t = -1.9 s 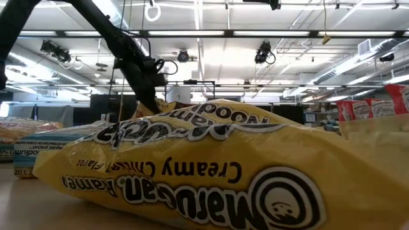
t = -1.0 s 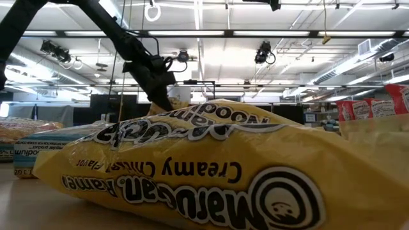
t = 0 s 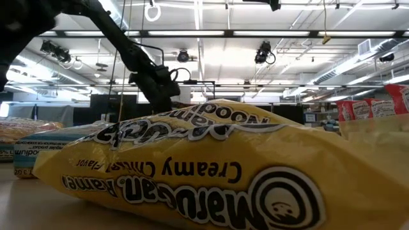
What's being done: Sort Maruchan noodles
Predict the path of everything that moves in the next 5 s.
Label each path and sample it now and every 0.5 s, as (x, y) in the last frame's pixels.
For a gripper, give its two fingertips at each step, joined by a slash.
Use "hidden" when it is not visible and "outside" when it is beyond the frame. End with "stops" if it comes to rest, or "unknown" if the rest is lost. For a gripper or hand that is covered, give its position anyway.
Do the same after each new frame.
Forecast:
robot's left gripper: (177, 124)/(177, 123) (165, 126)/(167, 124) (170, 123)/(170, 122) (169, 120)/(169, 119) (169, 88)/(169, 86) (193, 73)/(196, 69) (219, 86)/(232, 79) (214, 114)/(230, 121) (204, 137)/(220, 146) (200, 136)/(213, 144) (200, 119)/(215, 127)
robot's right gripper: outside outside/(244, 3) outside/(245, 3) outside/(245, 4) (247, 6)/(248, 11) (244, 0)/(245, 6) outside outside outside (313, 43)/(314, 44) (317, 38)/(319, 40)

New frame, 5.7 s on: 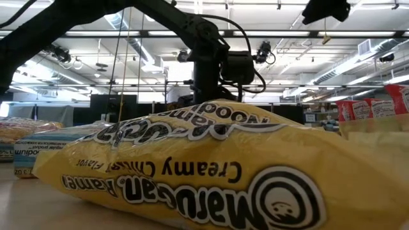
yellow Maruchan ramen packet: hidden hidden hidden (168, 56) (166, 73) (162, 103) (153, 119) (156, 125) (157, 126) stops
robot's left gripper: (198, 139)/(210, 148) (212, 138)/(212, 138) (231, 78)/(231, 78) (199, 38)/(199, 38) (162, 70)/(162, 70) (166, 97)/(166, 97) (158, 107)/(158, 107) (160, 112)/(158, 111) (172, 96)/(169, 93) (186, 73)/(184, 67) (164, 88)/(154, 88)
robot's right gripper: (303, 15)/(303, 23) outside/(322, 8) outside/(328, 2) (338, 15)/(334, 22) (339, 9)/(334, 18) outside/(300, 6) (280, 14)/(279, 20) (269, 20)/(271, 24) (268, 30)/(270, 32) (274, 34)/(275, 35) (314, 21)/(312, 25)

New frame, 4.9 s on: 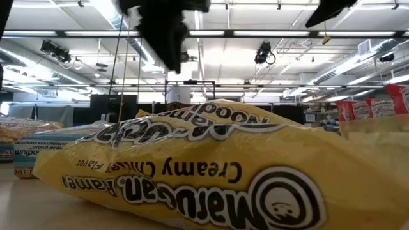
yellow Maruchan ramen packet: hidden hidden hidden hidden (179, 121) (184, 89) (166, 83) (150, 97) (162, 102) (174, 113) (190, 107)
robot's left gripper: (177, 75)/(170, 74) (158, 127)/(147, 134) (161, 129)/(147, 141) (170, 140)/(154, 158) (168, 138)/(167, 139) (188, 56)/(188, 55) (152, 78)/(152, 78) (145, 82)/(145, 81) (154, 96)/(154, 96) (175, 99)/(175, 98) (187, 96)/(187, 95)
robot's right gripper: (306, 25)/(304, 28) (323, 17)/(321, 22) (319, 22)/(317, 27) (317, 24)/(315, 29) (317, 24)/(315, 29) (317, 24)/(314, 28) (309, 19)/(308, 23) (282, 26)/(283, 30) (263, 37)/(265, 41) (267, 34)/(268, 39) (270, 36)/(271, 41)

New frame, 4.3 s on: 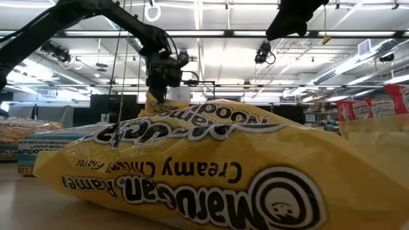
yellow Maruchan ramen packet: (161, 128) hidden hidden hidden hidden hidden hidden (192, 125) (194, 123) (197, 123) (200, 123)
yellow Maruchan ramen packet: (167, 115) (183, 109) (194, 113) (180, 114) (199, 117) (199, 117) (199, 117) (199, 117) (200, 117) (201, 119) (202, 121)
robot's left gripper: (162, 104)/(162, 104) (183, 96)/(183, 95) (185, 109)/(185, 108) (169, 109)/(170, 109) (190, 112)/(190, 111) (191, 113)/(192, 110) (192, 115)/(194, 108) (189, 110)/(191, 102) (191, 66)/(192, 58) (200, 60)/(202, 52) (199, 60)/(201, 53)
robot's right gripper: (266, 35)/(268, 39) (270, 36)/(271, 40) (271, 35)/(272, 40) (274, 34)/(275, 40) (273, 40)/(275, 45) (237, 76)/(239, 76) (208, 107)/(208, 99) (204, 106)/(206, 105) (205, 102)/(206, 102) (216, 120)/(217, 120) (209, 119)/(213, 120)

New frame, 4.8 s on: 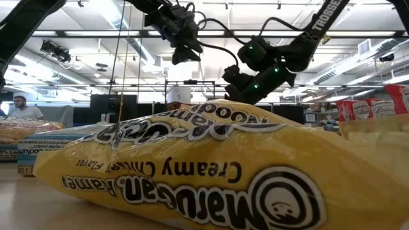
yellow Maruchan ramen packet: (224, 169) (224, 169) (224, 169) (224, 169) (224, 169) (244, 168) (295, 165) (326, 164) (346, 160) (382, 153) (393, 150)
robot's left gripper: (200, 60)/(202, 52) (198, 55)/(200, 48) (189, 21)/(190, 14) outside outside outside outside outside outside outside outside
robot's right gripper: (213, 121)/(215, 122) (208, 117)/(210, 119) (212, 116)/(213, 117) (216, 55)/(215, 60) outside/(188, 13) (159, 56)/(160, 71) (299, 121)/(280, 120) (345, 23)/(283, 65) (334, 125)/(292, 137) (397, 77)/(341, 101) (394, 132)/(336, 156)

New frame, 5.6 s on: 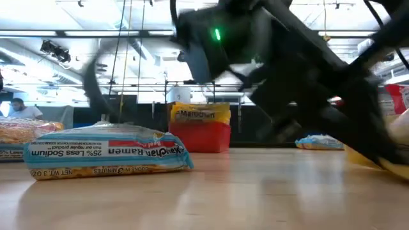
yellow Maruchan ramen packet: (406, 146) (235, 77) (220, 93) (206, 109) (205, 113) (205, 118) (204, 121) (204, 121) hidden hidden hidden
robot's right gripper: (399, 165)/(395, 166) (237, 54)/(237, 54) (205, 54)/(206, 54) (207, 93)/(208, 93) (204, 103)/(204, 103) (205, 119)/(206, 119) (180, 63)/(185, 67) (191, 123)/(195, 123) (204, 134)/(207, 131) (205, 126)/(208, 124) (201, 80)/(200, 85)

